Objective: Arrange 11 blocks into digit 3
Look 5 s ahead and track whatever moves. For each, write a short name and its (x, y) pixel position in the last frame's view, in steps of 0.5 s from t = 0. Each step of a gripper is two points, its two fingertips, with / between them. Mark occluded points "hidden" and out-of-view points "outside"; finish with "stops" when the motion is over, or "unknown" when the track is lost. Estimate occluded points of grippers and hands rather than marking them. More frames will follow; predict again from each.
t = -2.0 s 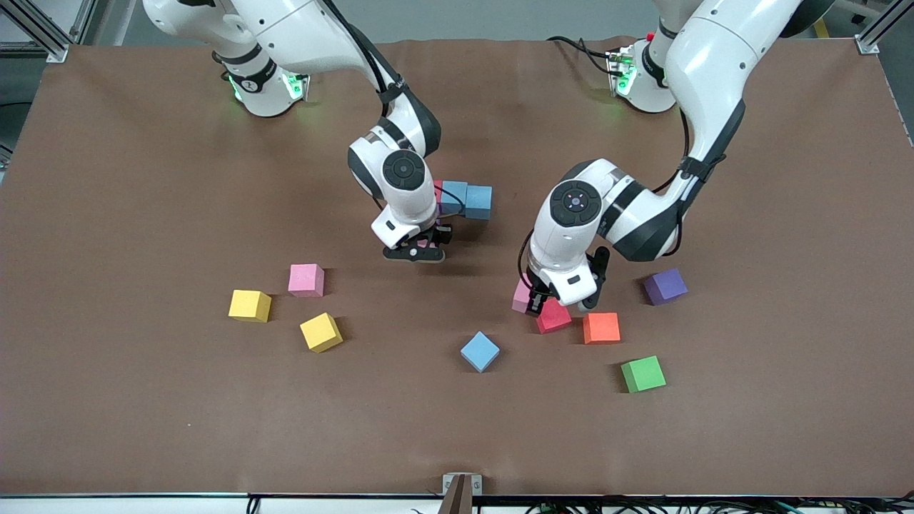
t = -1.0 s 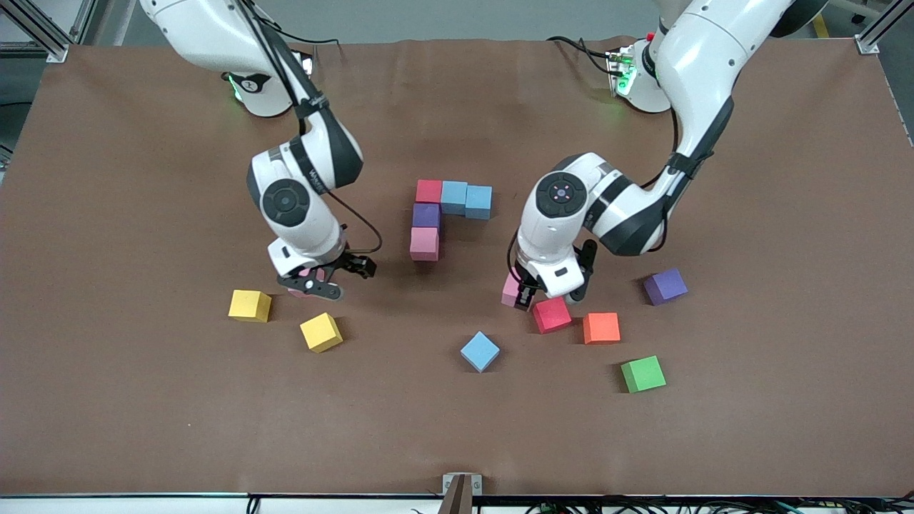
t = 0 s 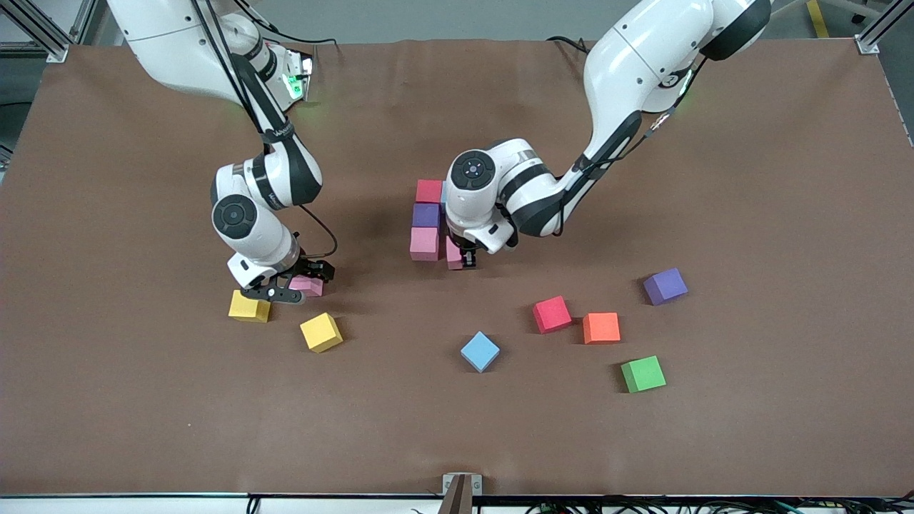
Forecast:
pink block: (307, 281) (307, 282) (307, 283) (307, 284) (307, 284) (341, 283) (369, 282) (394, 282) (413, 281) (416, 278) (419, 275)
robot's left gripper: (466, 263)/(464, 243) (458, 263)/(457, 243) (456, 259)/(455, 240) (456, 259)/(455, 239) (456, 267)/(455, 233) (456, 269)/(458, 234) (469, 299)/(479, 263) (471, 343)/(490, 312) (468, 359)/(491, 332) (469, 365)/(493, 339) (471, 364)/(495, 340)
robot's right gripper: (288, 276)/(325, 279) (287, 272)/(324, 275) (281, 275)/(319, 278) (280, 283)/(317, 286) (290, 284)/(316, 286) (326, 283)/(349, 284) (373, 287)/(396, 286) (396, 291)/(419, 290) (400, 286)/(423, 285) (410, 279)/(431, 278) (412, 277)/(432, 276)

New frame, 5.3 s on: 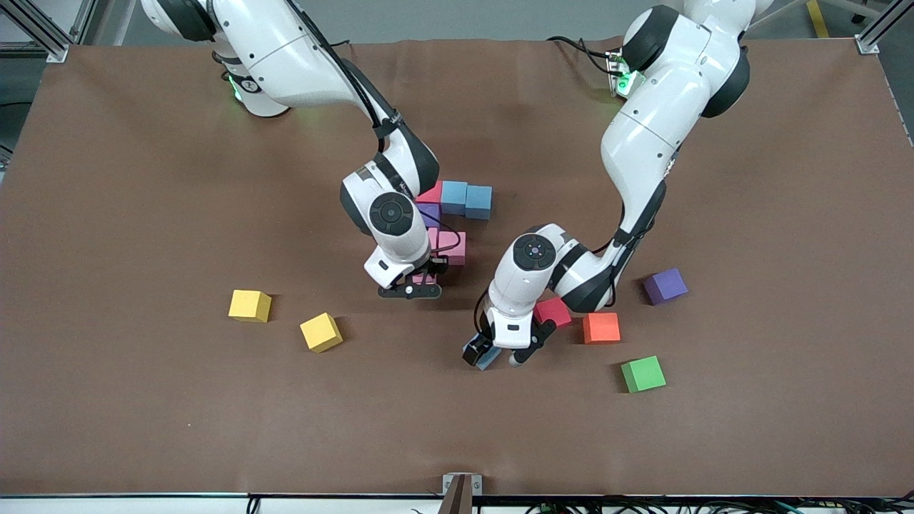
light blue block: (484, 351) (488, 346) (491, 334) (490, 301) (489, 267) (483, 252) (480, 250) stops
yellow block: (321, 333) (321, 333) (321, 333) (321, 333) (321, 333) (322, 332) (326, 331) (348, 330) (375, 326) (401, 316) (411, 308)
robot's left gripper: (472, 363)/(495, 341) (476, 363)/(491, 348) (492, 347)/(499, 326) (497, 295)/(498, 273) (492, 276)/(491, 255) (484, 266)/(484, 245) (481, 263)/(480, 242) (478, 260)/(477, 241) (477, 265)/(476, 237) (477, 272)/(476, 238) (488, 277)/(490, 242)
robot's right gripper: (411, 275)/(432, 275) (407, 273)/(436, 273) (386, 273)/(424, 276) (326, 286)/(366, 296) (292, 306)/(327, 324) (302, 307)/(323, 339) (311, 317)/(329, 347) (323, 325)/(341, 338) (373, 320)/(394, 322) (387, 314)/(409, 312) (400, 312)/(421, 310)

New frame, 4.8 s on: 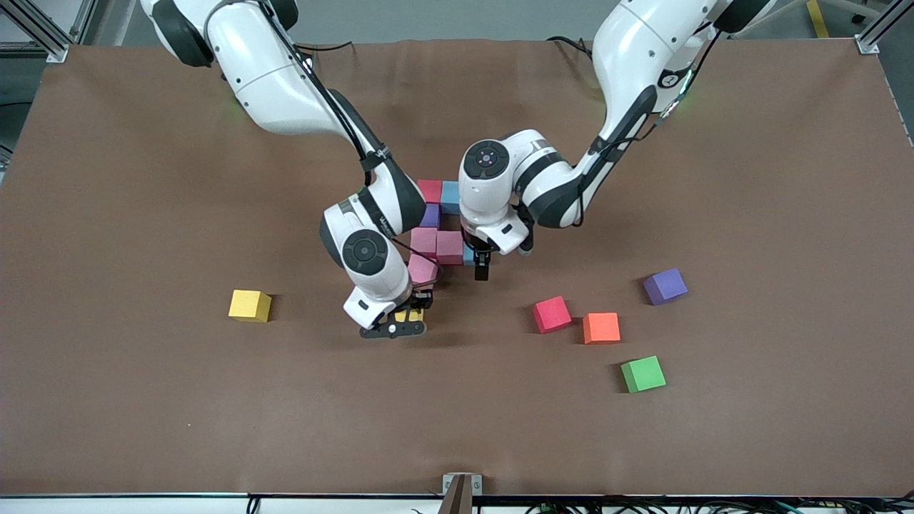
yellow block: (408, 310) (414, 306) (418, 299) stops
robot's left gripper: (481, 276)/(481, 241) (502, 285)/(503, 248) (545, 311)/(556, 274) (541, 313)/(567, 285) (536, 318)/(570, 298) (538, 325)/(574, 311) (533, 326)/(568, 312) (532, 325)/(567, 311) (537, 323)/(561, 314) (539, 328)/(560, 315) (540, 334)/(551, 313)
robot's right gripper: (396, 312)/(418, 310) (400, 308)/(422, 306) (408, 299)/(429, 298) (412, 296)/(433, 294) stops

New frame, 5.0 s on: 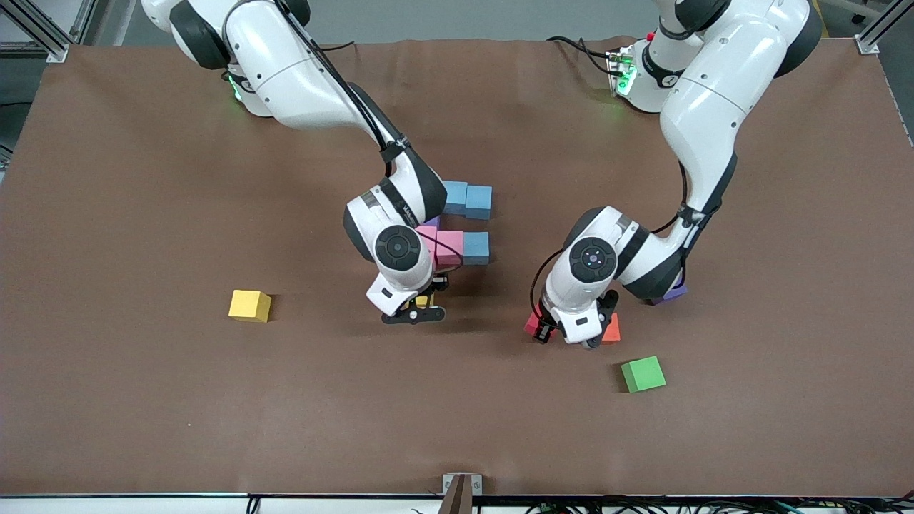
red block: (544, 323) (539, 325) (534, 327) (503, 324) (474, 319) (459, 309) (453, 304) stops
robot's left gripper: (540, 334)/(550, 313) (540, 337)/(546, 314) (536, 339)/(538, 315) (503, 328)/(502, 304) (475, 330)/(473, 306) (460, 320)/(458, 298) (453, 316)/(452, 293) (449, 315)/(448, 293) (448, 316)/(447, 288) stops
robot's right gripper: (409, 292)/(430, 290) (400, 293)/(433, 291) (390, 293)/(430, 292) (288, 295)/(332, 302) (185, 299)/(233, 300) (135, 278)/(187, 278) (111, 248)/(163, 249) (69, 235)/(125, 235) (61, 230)/(118, 230) (55, 223)/(113, 223) (24, 212)/(89, 212)

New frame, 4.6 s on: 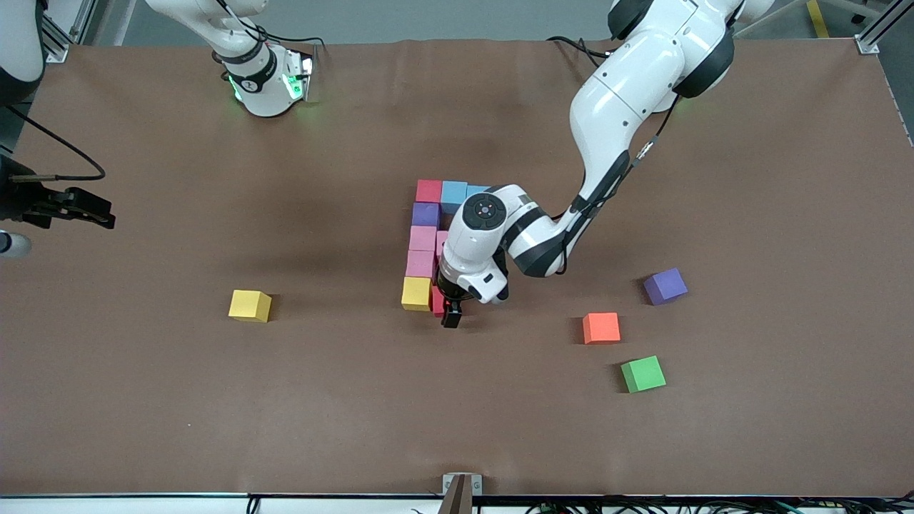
orange block: (601, 328) (601, 328) (601, 328) (601, 328) (601, 328) (601, 328) (601, 328) (601, 328) (595, 332) (573, 333) (540, 327)
robot's left gripper: (445, 323)/(444, 288) (447, 317)/(448, 281) (479, 321)/(485, 282) (539, 325)/(560, 290) (582, 318)/(615, 296) (590, 325)/(627, 311) (582, 326)/(620, 318) (584, 331)/(621, 326) (588, 335)/(612, 331) (566, 339)/(584, 324) (537, 337)/(542, 313)
robot's right gripper: (51, 223)/(110, 223) (27, 210)/(91, 210) (38, 201)/(99, 199) (21, 181)/(85, 177) (23, 176)/(86, 171) (28, 173)/(91, 168) (41, 157)/(102, 152) (38, 159)/(100, 154) (26, 155)/(90, 150) (30, 151)/(94, 146) (33, 147)/(95, 143)

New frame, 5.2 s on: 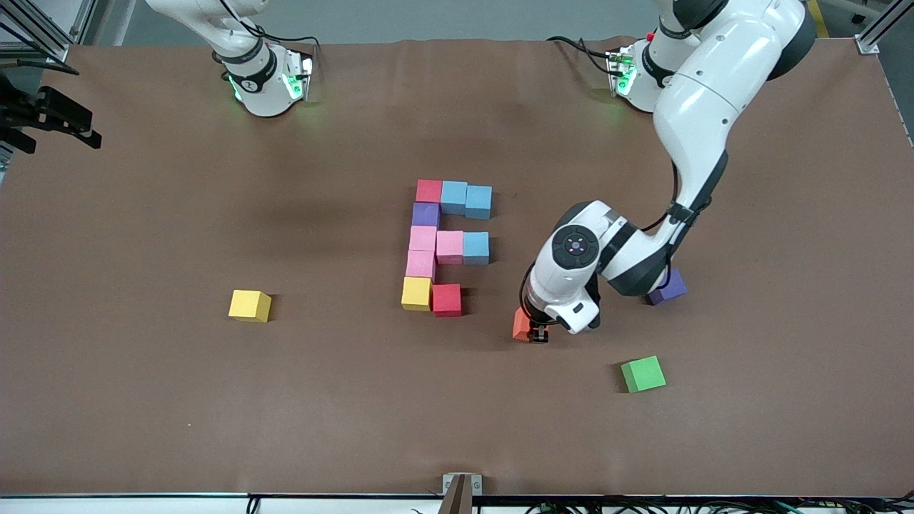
orange block: (530, 326) (504, 315) (492, 311) (485, 309) (479, 307) (474, 306) stops
robot's left gripper: (532, 336)/(532, 312) (505, 324)/(502, 301) (493, 321)/(490, 298) (484, 319)/(481, 296) (478, 318)/(476, 295) (473, 317)/(470, 294) (471, 317)/(469, 295) (470, 318)/(467, 293) (467, 327)/(463, 291) (466, 329)/(466, 291) (485, 323)/(500, 286)

